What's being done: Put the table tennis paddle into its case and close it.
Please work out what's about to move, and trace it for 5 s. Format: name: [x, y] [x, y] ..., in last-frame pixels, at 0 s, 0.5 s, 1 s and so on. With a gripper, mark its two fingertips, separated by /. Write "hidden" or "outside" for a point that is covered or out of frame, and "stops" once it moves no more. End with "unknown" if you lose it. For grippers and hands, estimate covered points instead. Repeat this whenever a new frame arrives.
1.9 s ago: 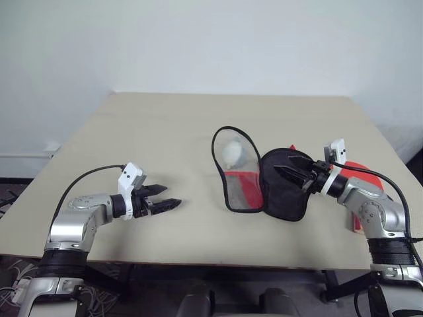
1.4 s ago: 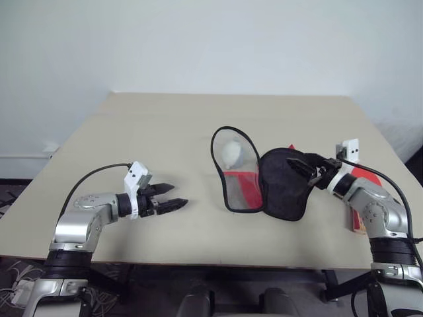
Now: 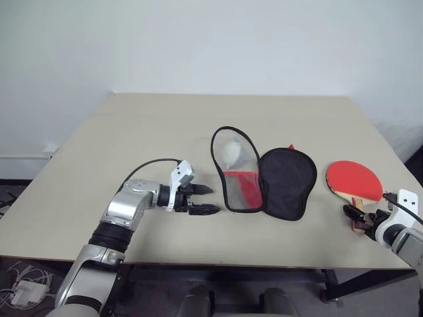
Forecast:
red table tennis paddle: [355, 188] [354, 188] [354, 172] [310, 167] [289, 170] [287, 175] stops
black and red paddle case: [262, 177] [262, 177] [262, 177] [262, 177] [262, 177] [262, 177] [262, 177] [262, 177] [269, 175] [286, 180] [291, 181]
left gripper: [221, 209]/[213, 191] [221, 211]/[213, 193] [219, 211]/[211, 193] [220, 211]/[213, 193] [223, 209]/[215, 191] [223, 209]/[215, 191] [221, 207]/[214, 189] [210, 199]/[202, 180] [245, 194]/[235, 176] [275, 195]/[261, 177] [275, 192]/[260, 182]
right gripper: [344, 207]/[362, 218] [347, 207]/[354, 211] [347, 189]/[354, 192] [305, 183]/[312, 186] [284, 185]/[292, 188] [281, 188]/[291, 191] [280, 155]/[294, 169] [299, 144]/[309, 165] [323, 129]/[325, 157] [338, 125]/[335, 152] [334, 130]/[332, 155]

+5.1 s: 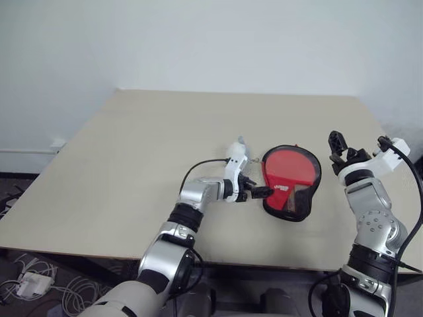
red table tennis paddle: [287, 176] [292, 176] [291, 176] [288, 191] [289, 213] [286, 219] stops
black and red paddle case: [291, 182] [292, 182] [291, 182] [287, 199] [288, 223] [284, 229] stops
blue and white plush zipper charm: [237, 153] [237, 153] [236, 155] [239, 157] [245, 171] [248, 172] stops
left gripper: [274, 192]/[259, 184] [292, 190]/[281, 192] [281, 197]/[276, 201] [271, 215]/[267, 215] [270, 244]/[266, 243] [251, 239]/[245, 236] [270, 222]/[256, 208] [294, 224]/[276, 207] [296, 227]/[278, 209] stops
right gripper: [332, 131]/[330, 157] [324, 137]/[324, 161] [321, 149]/[343, 155] [330, 146]/[350, 155] [327, 149]/[348, 156] [323, 150]/[345, 156] [326, 143]/[348, 150] [320, 138]/[342, 143] [271, 147]/[287, 144] [246, 166]/[257, 162] [243, 169]/[252, 164]

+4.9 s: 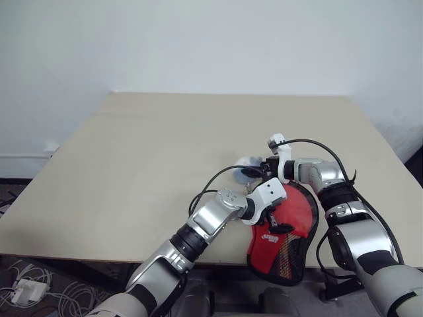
red table tennis paddle: [286, 219] [286, 219] [286, 219] [287, 220] [290, 223] stops
black and red paddle case: [284, 230] [284, 230] [284, 230] [285, 231] [288, 233] [289, 234] stops
blue and white plush zipper charm: [249, 170] [250, 164] [291, 158] [333, 172] [352, 199] [355, 225] [346, 251] [332, 277] [316, 292] [308, 296] [308, 297]
left gripper: [295, 228]/[278, 209] [294, 228]/[278, 209] [295, 228]/[279, 208] [296, 230]/[281, 207] [297, 233]/[283, 209] [297, 234]/[284, 210] [298, 237]/[285, 212] [298, 237]/[284, 213] [298, 236]/[284, 213] [296, 234]/[282, 211] [294, 229]/[279, 208]
right gripper: [241, 171]/[251, 166] [249, 161]/[255, 159] [290, 156]/[296, 154] [333, 170]/[340, 168] [350, 197]/[358, 197] [353, 224]/[361, 224] [343, 252]/[352, 252] [329, 278]/[339, 279] [313, 299]/[322, 297] [306, 279]/[317, 276] [308, 235]/[321, 232]

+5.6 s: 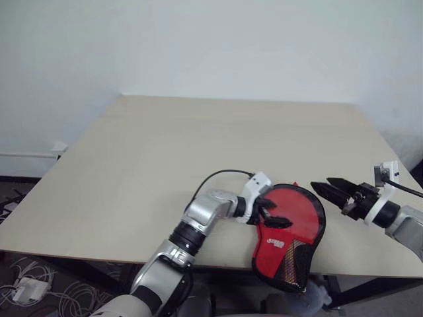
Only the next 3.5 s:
red table tennis paddle: [290, 226] [289, 225] [288, 225] [286, 224] [280, 166] [267, 182] stops
black and red paddle case: [288, 237] [287, 237] [286, 237] [286, 236] [279, 173] [265, 187] stops
blue and white plush zipper charm: [309, 299] [304, 296] [300, 296] [287, 305] [301, 252] [297, 236] [291, 239] [289, 240]
left gripper: [292, 223]/[276, 205] [272, 220]/[258, 203] [258, 224]/[245, 207] [249, 227]/[237, 209] [251, 228]/[238, 211] [248, 228]/[235, 212] [229, 210]/[216, 195] [210, 201]/[198, 186]
right gripper: [311, 183]/[327, 178] [307, 188]/[321, 186] [306, 200]/[314, 199] [306, 203]/[311, 205] [305, 145]/[310, 150] [292, 172]/[297, 176] [294, 159]/[310, 161] [293, 156]/[311, 154]

